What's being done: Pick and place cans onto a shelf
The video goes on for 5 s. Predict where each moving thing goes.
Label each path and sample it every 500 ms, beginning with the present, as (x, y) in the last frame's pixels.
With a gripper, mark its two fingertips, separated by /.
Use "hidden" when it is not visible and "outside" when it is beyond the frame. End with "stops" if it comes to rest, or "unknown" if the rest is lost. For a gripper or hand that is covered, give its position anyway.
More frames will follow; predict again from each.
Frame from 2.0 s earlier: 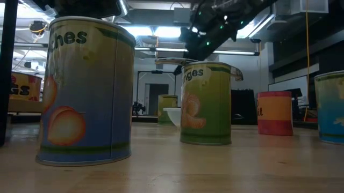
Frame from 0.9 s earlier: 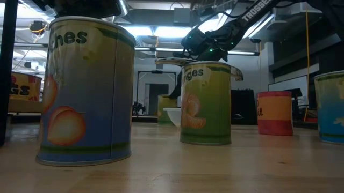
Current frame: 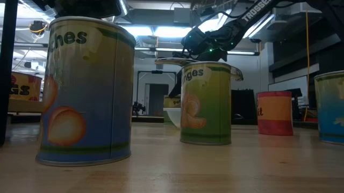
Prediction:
green pears can: (174, 110) (165, 100) (145, 76) hidden hidden hidden hidden hidden hidden hidden hidden
robot's left gripper: (109, 66)/(104, 61) (109, 62)/(104, 56) (102, 18)/(96, 9) outside outside outside outside outside outside outside (134, 18)/(134, 12)
robot's right gripper: (170, 99)/(170, 99) (162, 85)/(162, 85) (143, 57)/(143, 57) (126, 27)/(126, 27) (115, 47)/(115, 47) (112, 66)/(112, 66) (113, 69)/(114, 69) (113, 69)/(114, 69) (113, 68)/(114, 69) (141, 34)/(142, 34) (177, 29)/(177, 29)

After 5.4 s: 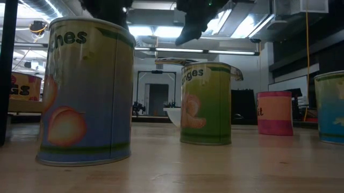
robot's left gripper: (133, 49)/(135, 47) (125, 63)/(128, 63) (122, 72)/(123, 72) (117, 77)/(118, 78) (114, 77)/(114, 77) (97, 70)/(97, 70) (76, 54)/(76, 54) (72, 53)/(72, 53) (71, 68)/(71, 68) (71, 75)/(71, 75) (72, 75)/(70, 75)

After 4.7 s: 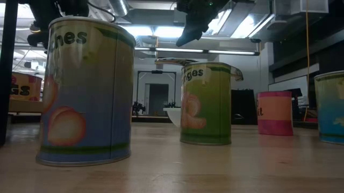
robot's left gripper: (71, 75)/(70, 75) (72, 75)/(70, 75) (73, 69)/(72, 69) (80, 64)/(80, 63) (79, 68)/(82, 67) (81, 73)/(84, 72) (81, 75)/(85, 74) (81, 77)/(84, 77) (81, 77)/(82, 77) (77, 77)/(77, 77) (71, 74)/(72, 74)

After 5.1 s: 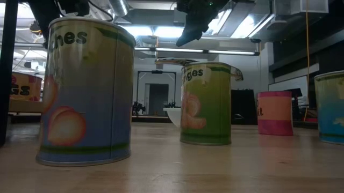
blue and yellow peaches can: (87, 92) (87, 92) (87, 92) (87, 92) (87, 92) (87, 92) (87, 92) (87, 92) (84, 92) (89, 92) (98, 93)
robot's left gripper: (72, 74)/(72, 74) (72, 74)/(73, 74) (76, 73)/(77, 72) (86, 51)/(86, 48) (89, 33)/(88, 27) (88, 21)/(84, 14) (85, 18)/(80, 11) (82, 17)/(76, 9) stops
robot's right gripper: (178, 46)/(178, 46) (178, 46)/(178, 46) (177, 43)/(177, 44) (177, 41)/(176, 44) outside/(162, 9) outside outside outside/(93, 20) (108, 16)/(108, 39) (103, 32)/(103, 44) (104, 39)/(104, 40)

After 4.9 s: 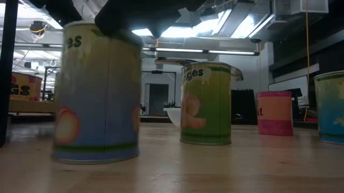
blue and yellow peaches can: (99, 93) (95, 93) (102, 34) (110, 45) (110, 51) (107, 68) (105, 81) (105, 88) stops
robot's right gripper: (104, 38)/(104, 40) (99, 32)/(99, 32) outside (116, 16)/(116, 16) (123, 31)/(122, 31) (118, 55)/(118, 55) (116, 64)/(116, 64) (116, 74)/(116, 74) (114, 72)/(113, 72) (112, 70)/(112, 70) (109, 66)/(108, 66)

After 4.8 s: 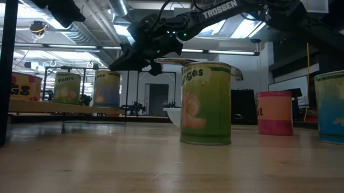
robot's left gripper: (85, 19)/(80, 12) (85, 18)/(81, 12) (110, 18)/(107, 16) (113, 45)/(110, 43) (102, 65)/(99, 65) (103, 75)/(100, 75) (102, 75)/(102, 75) (101, 75)/(101, 75) (102, 75)/(101, 76) (106, 68)/(105, 69) (104, 54)/(103, 53)
robot's right gripper: (111, 68)/(110, 68) (113, 53)/(112, 52) (153, 29)/(152, 29) (186, 20)/(185, 21) (177, 18)/(176, 19) (177, 18)/(175, 19) (178, 18)/(176, 19) (178, 18)/(176, 19) (179, 19)/(177, 20) (200, 2)/(199, 3) (205, 19)/(204, 21)

